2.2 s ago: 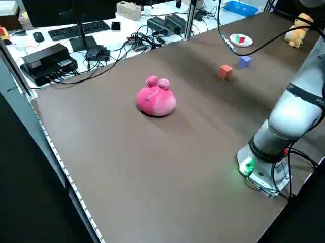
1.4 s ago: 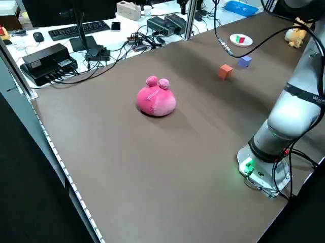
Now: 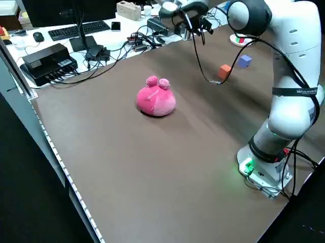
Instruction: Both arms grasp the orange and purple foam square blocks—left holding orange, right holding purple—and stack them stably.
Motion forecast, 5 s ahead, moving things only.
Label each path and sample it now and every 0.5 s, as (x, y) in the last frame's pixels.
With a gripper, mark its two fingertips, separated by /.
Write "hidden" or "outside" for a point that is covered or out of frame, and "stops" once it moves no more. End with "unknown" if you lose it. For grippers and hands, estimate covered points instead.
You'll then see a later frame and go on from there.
left gripper: (202, 24)/(212, 33) (202, 45)/(212, 52) (206, 56)/(216, 63) (211, 64)/(221, 71) (214, 69)/(224, 76) (215, 68)/(226, 76) (217, 68)/(227, 77) (218, 68)/(229, 78) (220, 67)/(231, 76) (223, 66)/(232, 74) (225, 65)/(233, 71)
right gripper: outside outside outside outside (246, 32)/(259, 38) (245, 40)/(257, 46) (244, 44)/(256, 51) (243, 48)/(255, 55) (242, 52)/(254, 59) (241, 54)/(253, 62) (241, 56)/(253, 64)

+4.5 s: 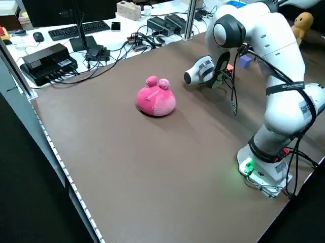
orange foam block: (227, 70) (229, 68) (232, 67) (236, 66) stops
purple foam block: (245, 61) (245, 62) (245, 61) (244, 61) hidden hidden hidden (240, 55) stops
left gripper: (223, 66)/(233, 73) (225, 65)/(233, 71) (228, 65)/(236, 70) (232, 64)/(240, 69) stops
right gripper: (241, 55)/(253, 62) (241, 57)/(252, 64) (240, 57)/(251, 63) (240, 57)/(249, 62) (240, 48)/(249, 54) (239, 45)/(248, 50) (238, 48)/(247, 53) (236, 51)/(246, 56) stops

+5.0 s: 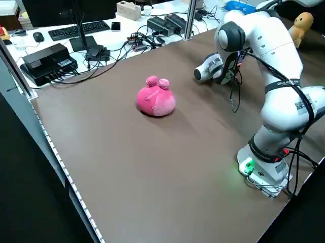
left gripper: (232, 64)/(240, 69) (232, 64)/(240, 69) (232, 64)/(240, 69) (232, 64)/(240, 69) (232, 64)/(240, 69) (232, 64)/(240, 70) (230, 63)/(240, 71) (228, 62)/(239, 71) (225, 61)/(236, 70) (224, 61)/(235, 70) (220, 61)/(231, 70)
right gripper: (235, 53)/(245, 58) (235, 53)/(245, 58) (235, 53)/(245, 58) (235, 53)/(245, 58) (235, 53)/(245, 59) (235, 53)/(245, 59) (235, 53)/(246, 60) (235, 51)/(248, 59) (237, 48)/(249, 56) (240, 42)/(253, 50) (243, 36)/(256, 44)

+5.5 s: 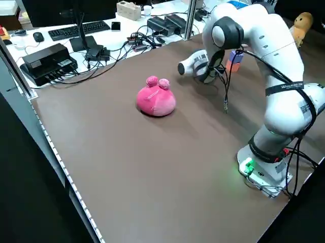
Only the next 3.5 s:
left gripper: (215, 60)/(225, 69) (206, 48)/(217, 57) (199, 35)/(210, 44) (194, 26)/(206, 32) (190, 18)/(204, 19) (186, 11)/(202, 7) (182, 10)/(199, 5) (179, 13)/(195, 9)

